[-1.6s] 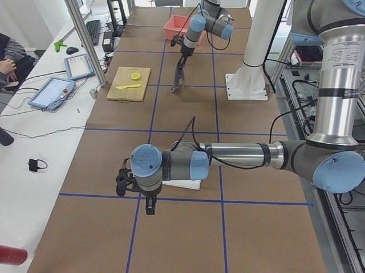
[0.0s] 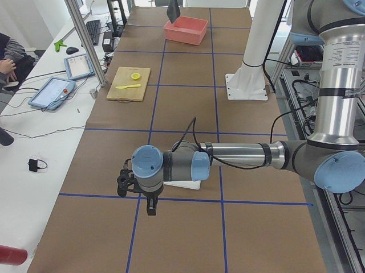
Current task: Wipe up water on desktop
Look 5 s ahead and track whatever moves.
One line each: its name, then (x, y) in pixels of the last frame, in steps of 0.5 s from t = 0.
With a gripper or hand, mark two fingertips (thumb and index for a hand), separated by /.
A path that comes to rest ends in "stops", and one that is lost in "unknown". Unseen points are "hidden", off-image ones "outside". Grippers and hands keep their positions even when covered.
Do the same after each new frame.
dark grey cloth: (173, 11) (177, 14) (177, 20) (177, 27) stops
robot's right gripper: (179, 2)/(179, 2) (182, 8)/(182, 7) (178, 15)/(177, 12) (179, 15)/(176, 10) (186, 12)/(185, 7) (192, 9)/(192, 4) (194, 11)/(194, 6) (193, 10)/(193, 5) stops

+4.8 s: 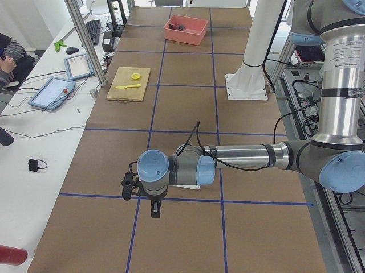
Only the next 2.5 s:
human hand: (7, 57)/(13, 59) (8, 59)/(16, 62) (10, 61)/(19, 65) (13, 62)/(22, 66) stops

